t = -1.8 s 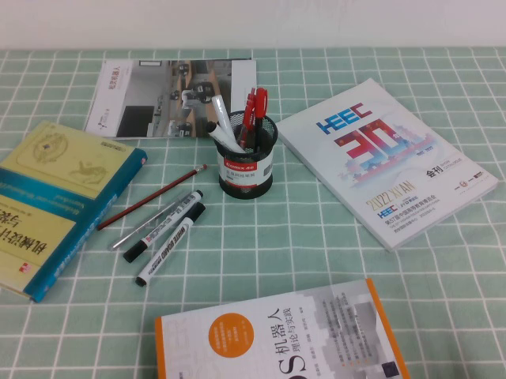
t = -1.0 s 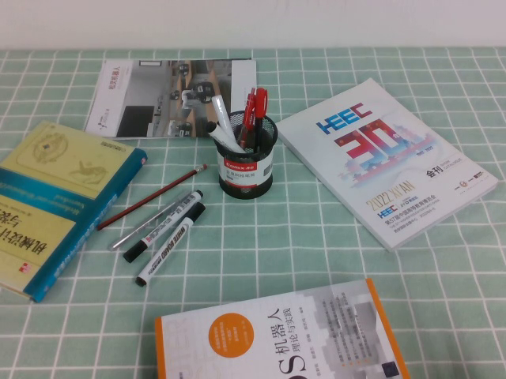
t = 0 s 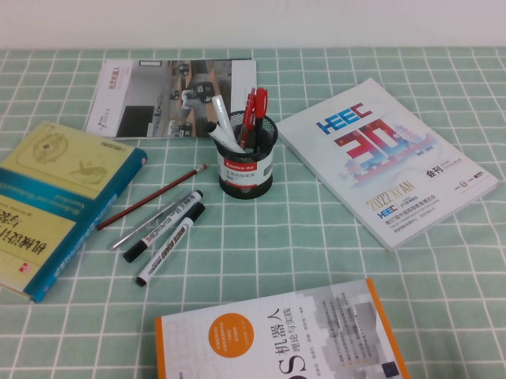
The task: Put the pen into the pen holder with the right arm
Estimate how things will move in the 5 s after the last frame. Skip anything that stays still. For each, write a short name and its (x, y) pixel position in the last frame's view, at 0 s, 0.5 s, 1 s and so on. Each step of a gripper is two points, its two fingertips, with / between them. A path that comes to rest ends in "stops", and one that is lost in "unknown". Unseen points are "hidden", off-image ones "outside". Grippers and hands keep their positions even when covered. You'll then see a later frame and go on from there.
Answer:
white whiteboard marker with black cap: (171, 244) (171, 244) (171, 244) (171, 244) (171, 244) (175, 246) (181, 249) (187, 253) (188, 247) (189, 242) (191, 236)
black robot gripper: outside outside (451, 264)/(449, 280) (357, 231)/(364, 259) (214, 212)/(241, 244) (165, 221)/(199, 244) (173, 232)/(203, 244) (180, 244)/(206, 243) (181, 239)/(203, 237) (181, 234)/(201, 232) (181, 230)/(199, 226)

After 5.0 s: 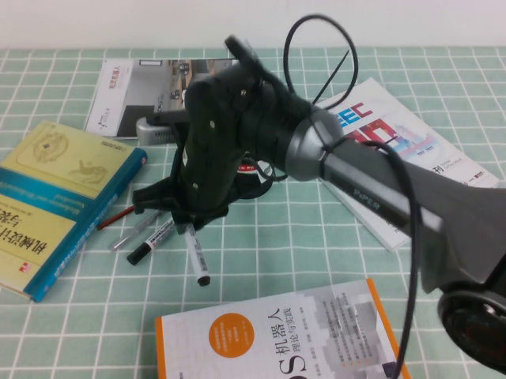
white whiteboard marker with black cap: (191, 236) (204, 171) (217, 105) (227, 74) (234, 94) (238, 103) (241, 110) (236, 128) (233, 138) stops
black robot gripper: (181, 230)/(199, 226) (194, 169)/(212, 164) (207, 108)/(225, 102) (218, 78)/(236, 72) (224, 97)/(242, 92) (228, 104)/(247, 99) (231, 110)/(251, 103) (242, 113)/(250, 77) (315, 154)/(304, 98) (479, 254)/(442, 188) (500, 276)/(485, 218)

